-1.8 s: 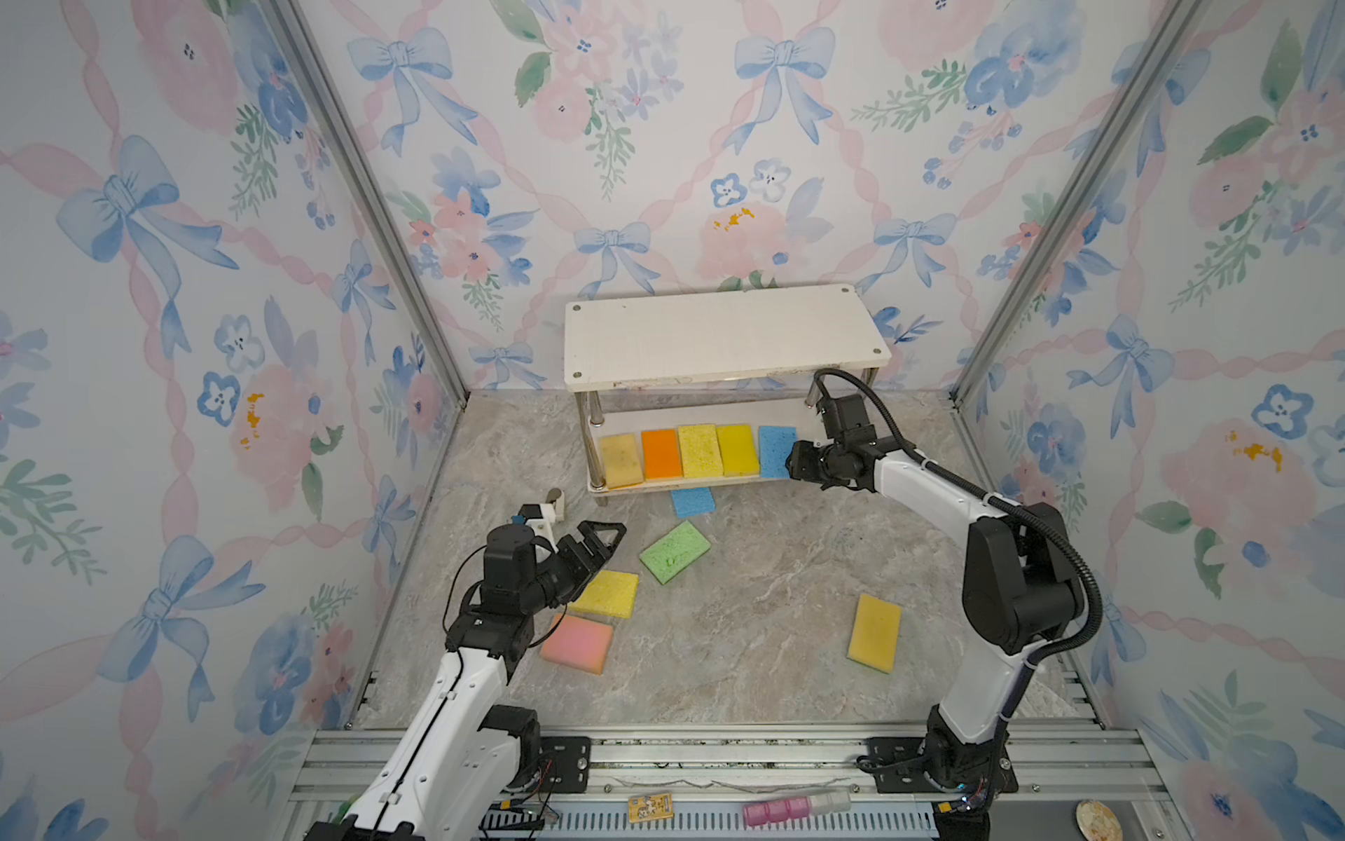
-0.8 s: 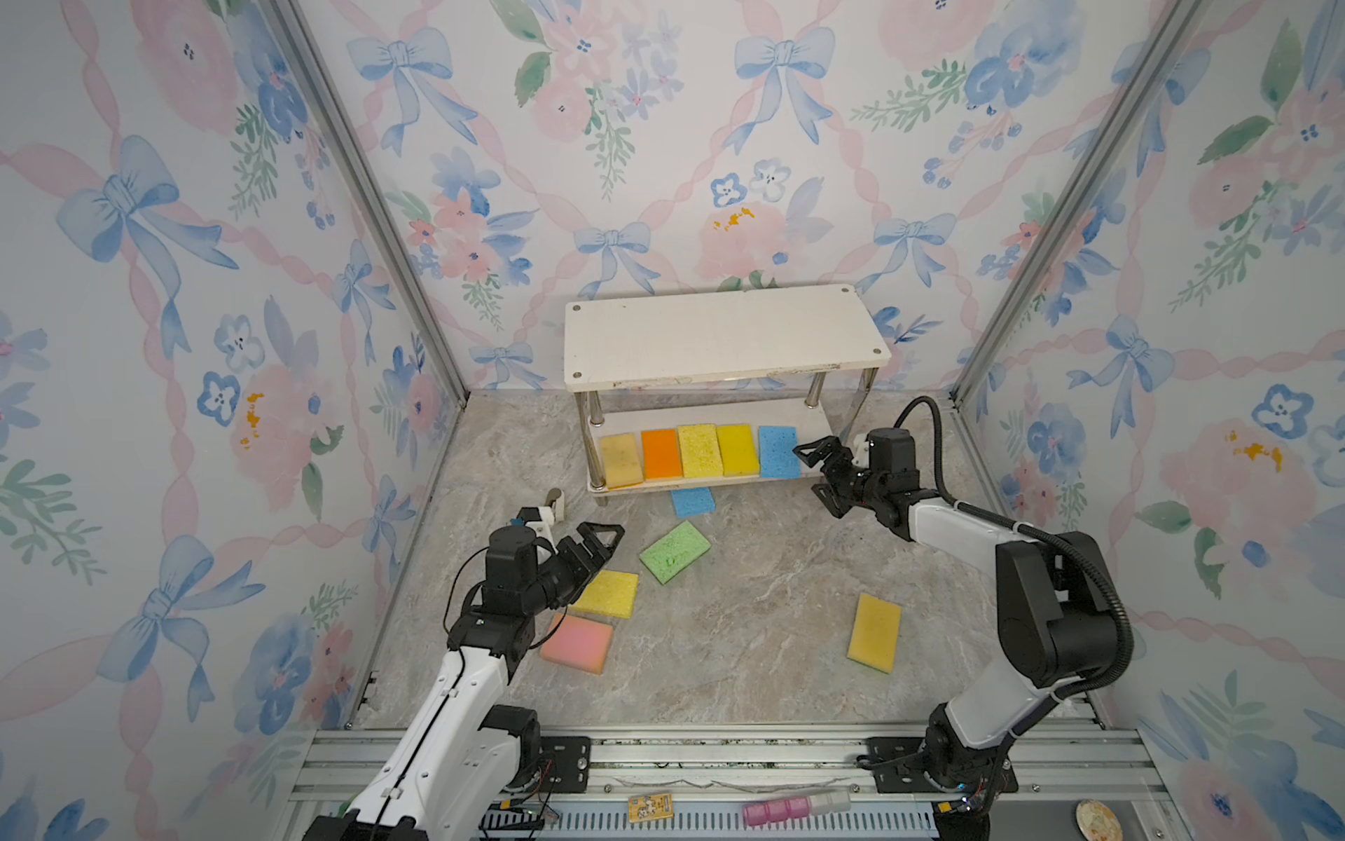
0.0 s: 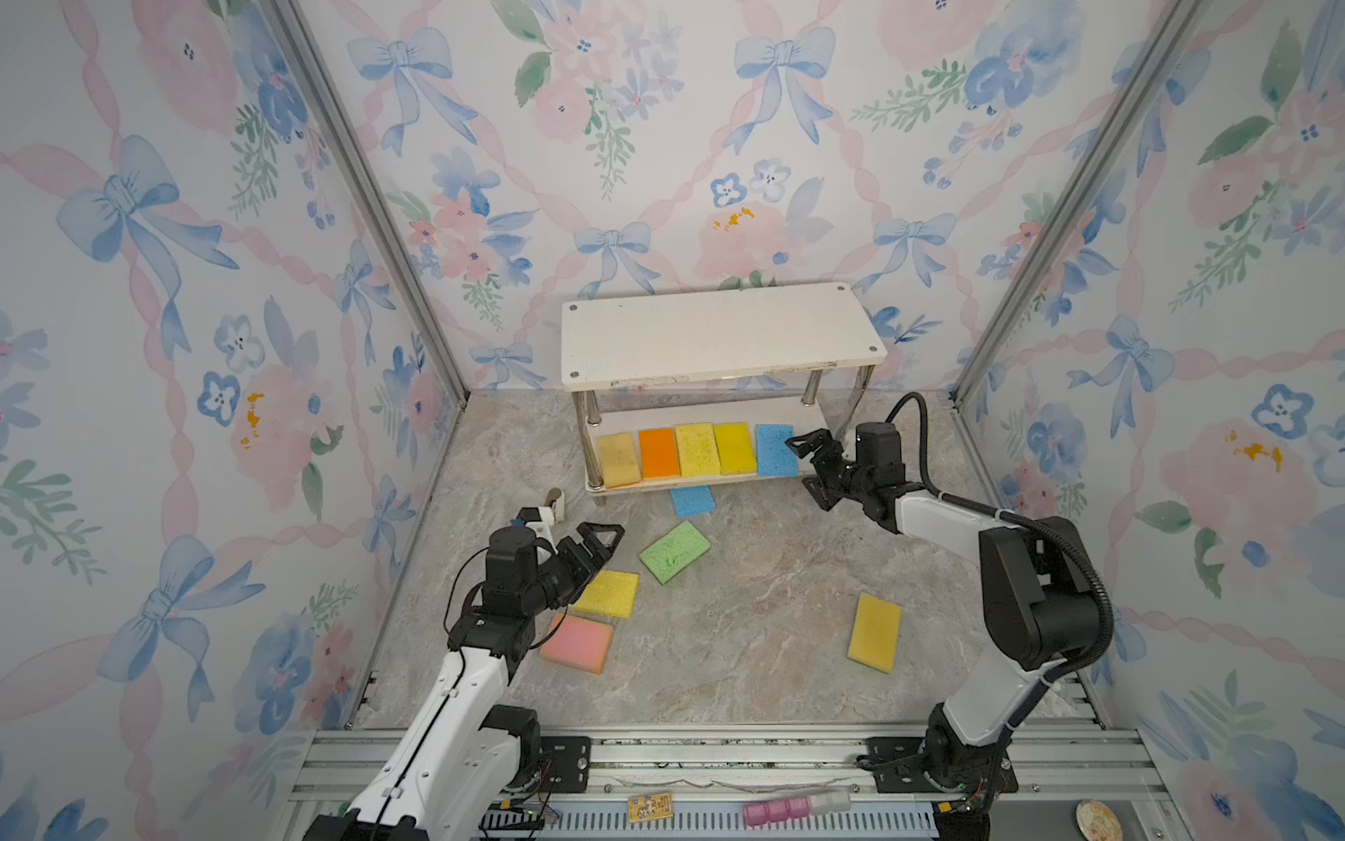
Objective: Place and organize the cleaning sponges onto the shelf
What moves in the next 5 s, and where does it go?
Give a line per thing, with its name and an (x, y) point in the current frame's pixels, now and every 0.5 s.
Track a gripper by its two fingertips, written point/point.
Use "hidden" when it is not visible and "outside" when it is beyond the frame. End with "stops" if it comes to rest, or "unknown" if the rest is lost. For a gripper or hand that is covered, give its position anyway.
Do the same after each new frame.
yellow sponge with green backing: (874, 633) (874, 633) (874, 633) (874, 633) (874, 633) (874, 633) (874, 633) (874, 633) (874, 631) (847, 580) (726, 542)
robot's left gripper: (596, 562)/(621, 530) (596, 563)/(621, 531) (596, 566)/(621, 533) (596, 567)/(621, 534) (597, 567)/(621, 534) (610, 569)/(636, 538) (635, 576)/(665, 550) (636, 573)/(666, 548) (639, 568)/(669, 542) (652, 561)/(681, 538) (670, 551)/(695, 532)
robot's right gripper: (786, 442)/(802, 480) (793, 476)/(797, 493) (786, 483)/(786, 483) (793, 468)/(793, 468) (792, 475)/(792, 475) (830, 487)/(851, 511) (865, 628)/(912, 663) (867, 638)/(900, 664) (872, 642)/(888, 655) (853, 598)/(857, 601) (725, 544)/(728, 544)

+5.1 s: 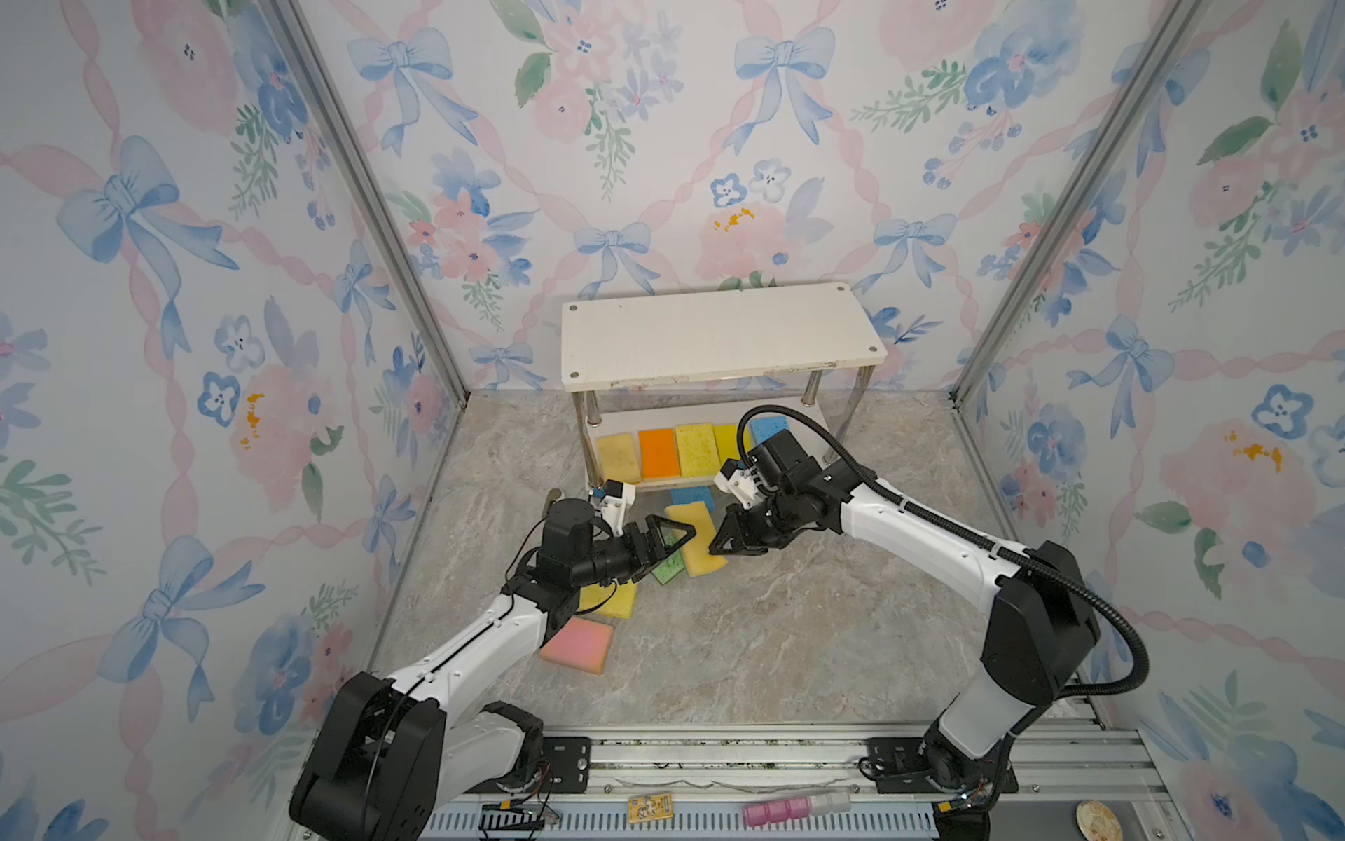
yellow sponge with green backing: (698, 538) (696, 540) (693, 538) (691, 535) (688, 532) (684, 501) (671, 436) (633, 361) (614, 344) (602, 341) (601, 345)
robot's left gripper: (671, 550)/(694, 532) (678, 539)/(682, 535) (679, 538)/(681, 537) (676, 534)/(678, 532) (672, 530)/(675, 528) (649, 523)/(664, 505) (585, 518)/(605, 492) (593, 543)/(613, 514) (597, 551)/(618, 522) (598, 552)/(618, 523) (587, 505)/(612, 478)
robot's right gripper: (712, 549)/(715, 549) (707, 555)/(711, 556) (708, 558)/(723, 560) (706, 560)/(721, 564) (710, 559)/(715, 560) (712, 524)/(712, 524) (711, 478)/(712, 478) (660, 387)/(660, 387) (632, 371)/(632, 372) (625, 367)/(631, 372) (641, 363)/(655, 372)

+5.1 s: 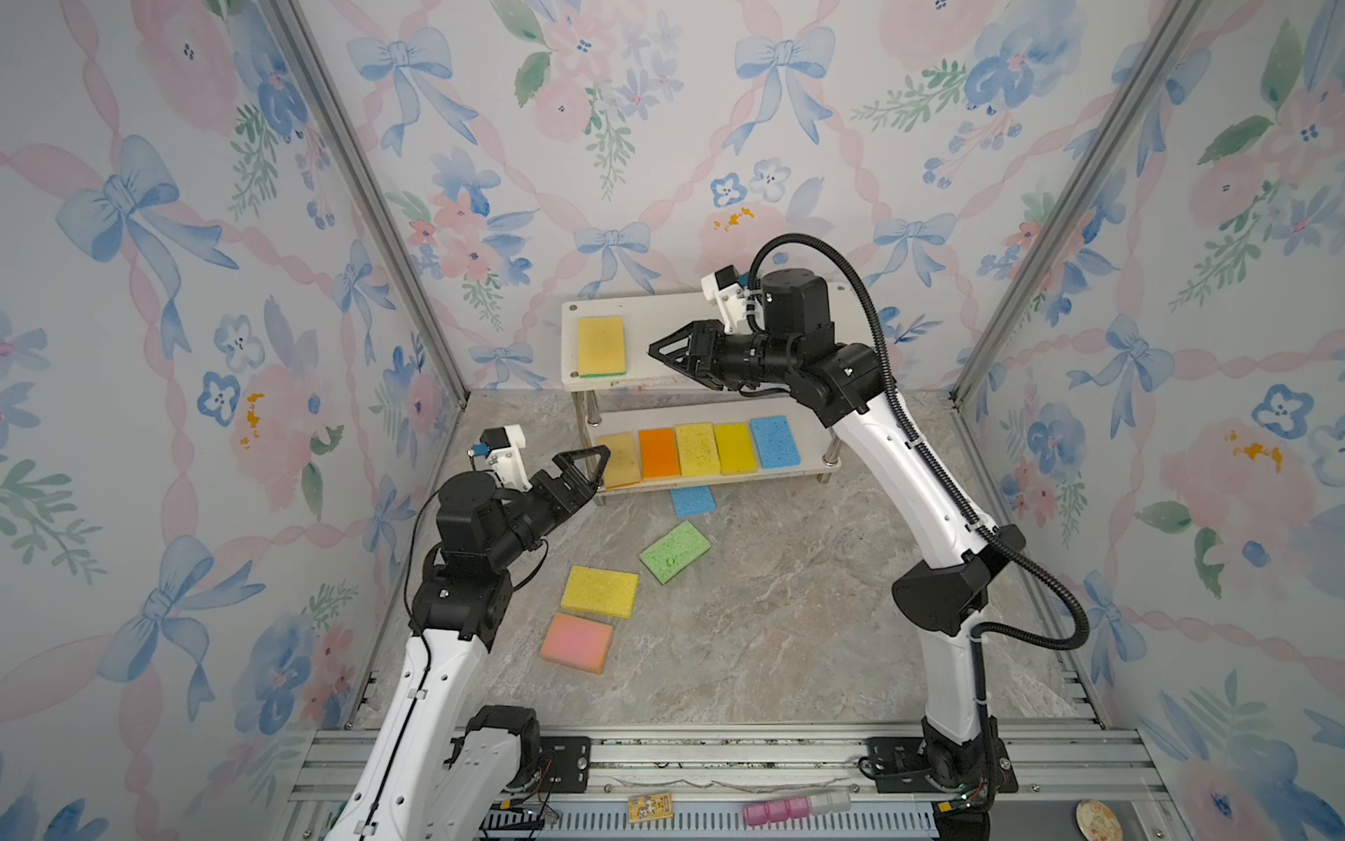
green sponge: (675, 551) (675, 551) (675, 551) (675, 551) (675, 551) (676, 551) (694, 556) (712, 562) stops
robot's left gripper: (580, 476)/(607, 451) (596, 501)/(627, 475) (636, 547)/(677, 534) (639, 546)/(682, 541) (642, 544)/(684, 540) (649, 545)/(691, 541) (676, 564)/(719, 564) (661, 553)/(701, 542) (649, 557)/(686, 542) stops
robot's right gripper: (652, 349)/(666, 358) (702, 458)/(741, 467) (732, 548)/(766, 573) (709, 544)/(737, 570) (711, 546)/(742, 572) (723, 539)/(753, 566) (727, 540)/(757, 566) (727, 532)/(752, 543) (714, 562)/(736, 565) (719, 570)/(732, 572) (722, 575)/(728, 575)

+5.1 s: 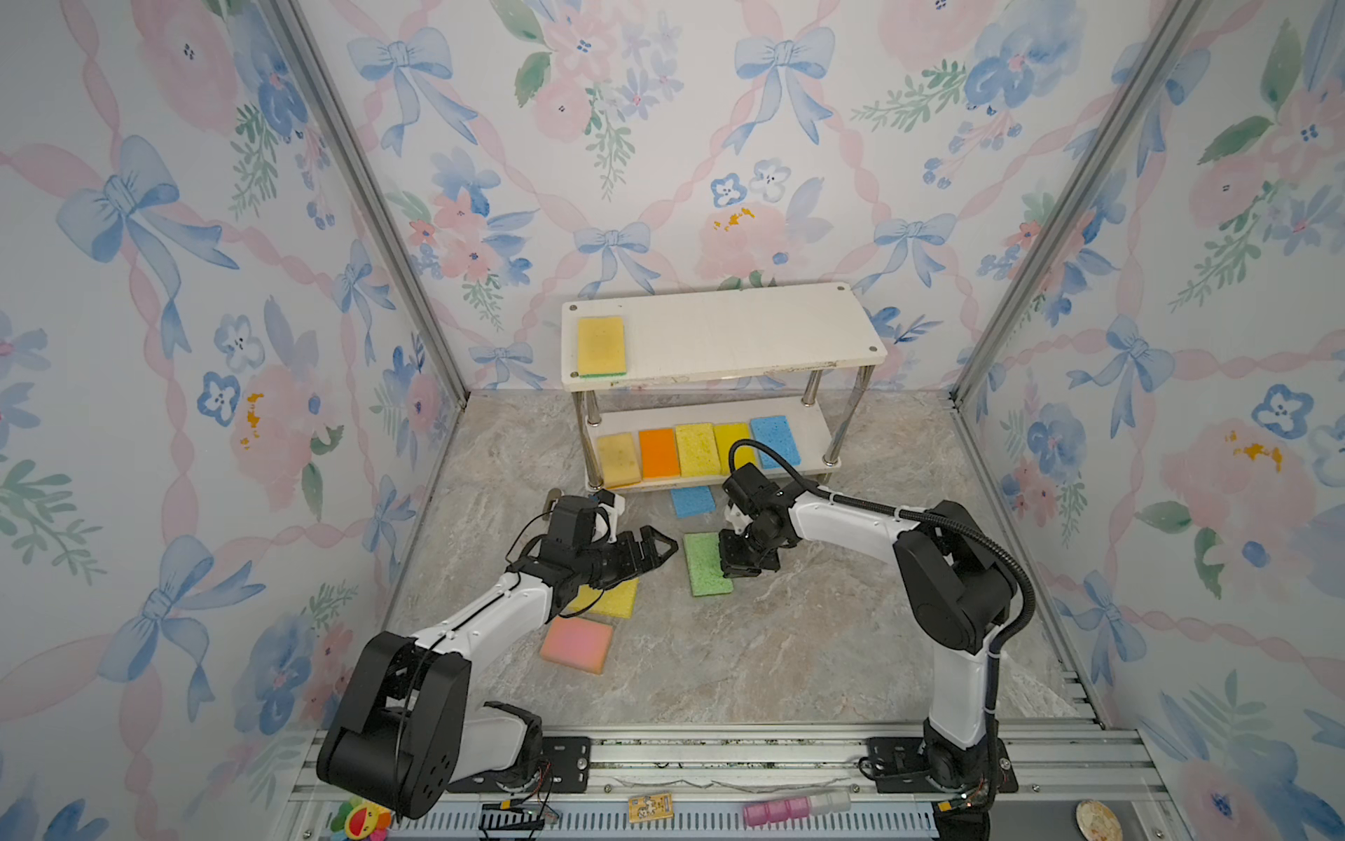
green sponge: (708, 563) (709, 556) (702, 545) (696, 546) (694, 541) (691, 535) (687, 530) stops
robot's left gripper: (641, 564)/(676, 547) (652, 563)/(684, 543) (677, 558)/(698, 543) (689, 546)/(690, 544) (688, 541)/(690, 540) (686, 536)/(688, 535) (680, 529)/(682, 527) (680, 529)/(681, 528) (678, 529)/(679, 527) (673, 535)/(684, 523) (662, 541)/(683, 515)
robot's right gripper: (724, 576)/(726, 576) (726, 564)/(727, 564) (719, 554)/(720, 554) (711, 558)/(713, 558) stops

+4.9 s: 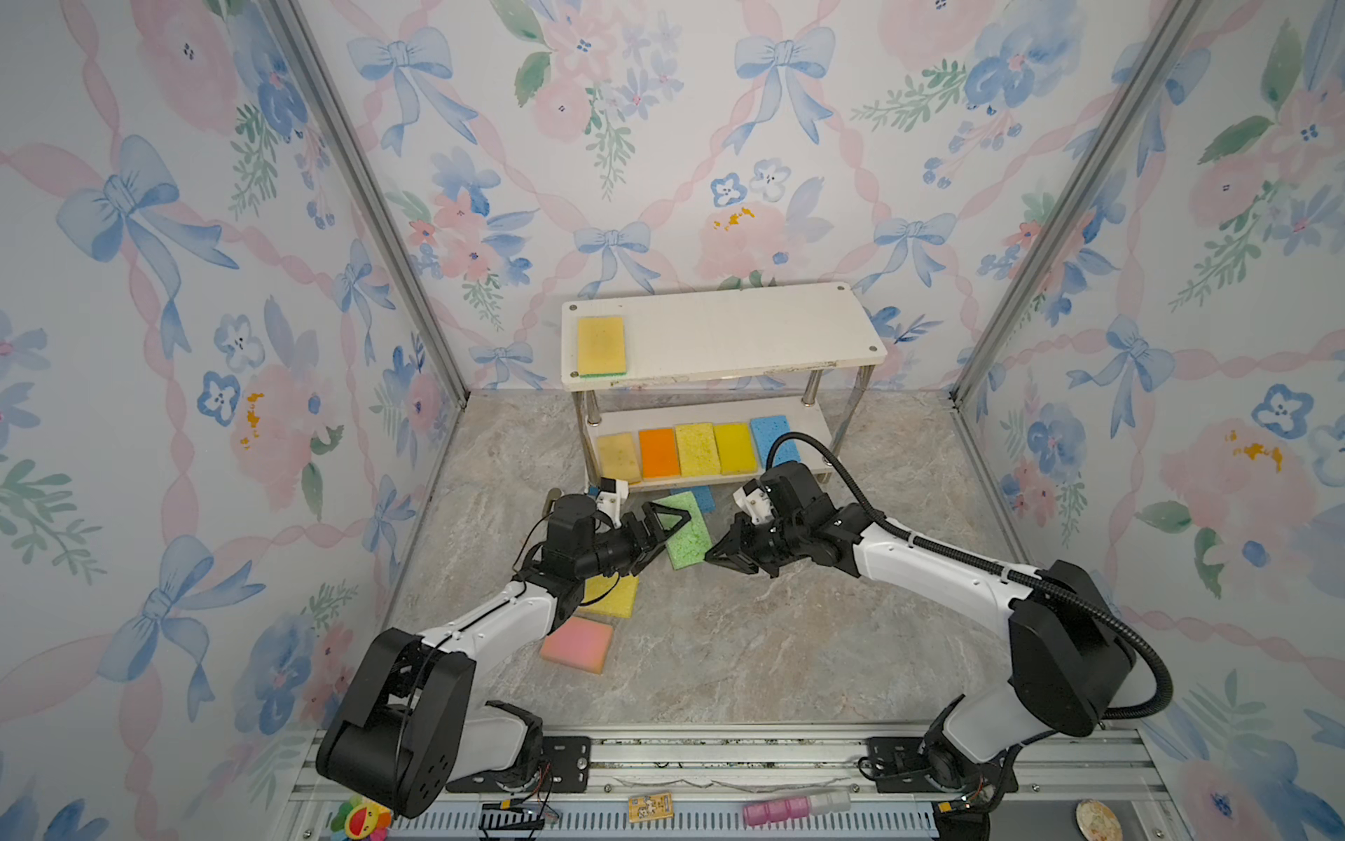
green sponge: (683, 528) (685, 524) (687, 456) (663, 375) (654, 336) stops
robot's left gripper: (667, 543)/(689, 517) (619, 536)/(643, 508) (602, 567)/(629, 534) (610, 569)/(637, 539) (615, 571)/(642, 543) (615, 571)/(643, 543) (614, 575)/(642, 547) (614, 576)/(643, 548) (627, 553)/(660, 530) (650, 551)/(678, 535) (659, 533)/(683, 520)
robot's right gripper: (707, 559)/(707, 559) (715, 550)/(716, 551) (721, 487)/(722, 487) (701, 389)/(702, 389) (680, 372)/(681, 373) (675, 369)/(676, 369) (670, 356)/(679, 364) (678, 368)/(694, 381) (760, 466)/(780, 477) (797, 513)/(817, 527) (804, 521)/(825, 536)

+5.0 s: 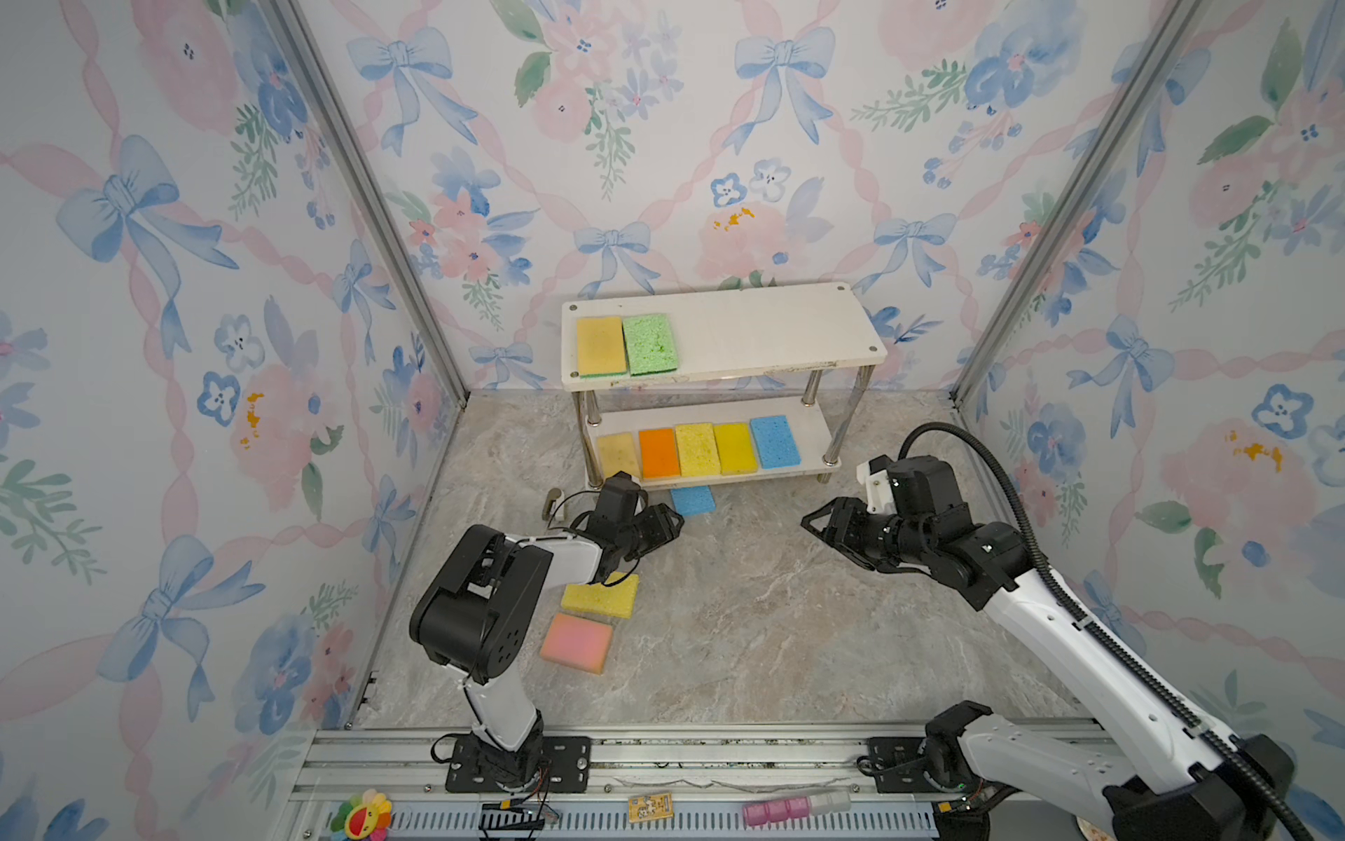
blue sponge: (691, 494) (691, 494) (691, 494) (694, 505) (710, 530) (752, 536) (763, 524) (762, 491) (739, 497) (731, 498) (727, 497)
robot's left gripper: (659, 533)/(683, 520) (672, 521)/(692, 511) (672, 510)/(689, 502) (679, 514)/(681, 513) (700, 553)/(702, 552) (729, 554)/(731, 553) (737, 542)/(744, 539) (725, 515)/(749, 495) (730, 490)/(744, 474) (730, 477)/(733, 473) (722, 473)/(723, 472)
robot's right gripper: (804, 521)/(825, 536) (802, 519)/(824, 534) (802, 519)/(824, 534) (804, 518)/(826, 533) (775, 540)/(800, 555) (755, 539)/(777, 554) (760, 537)/(765, 541) (774, 511)/(778, 514) (743, 515)/(746, 518) (745, 514)/(759, 523) (752, 518)/(773, 526)

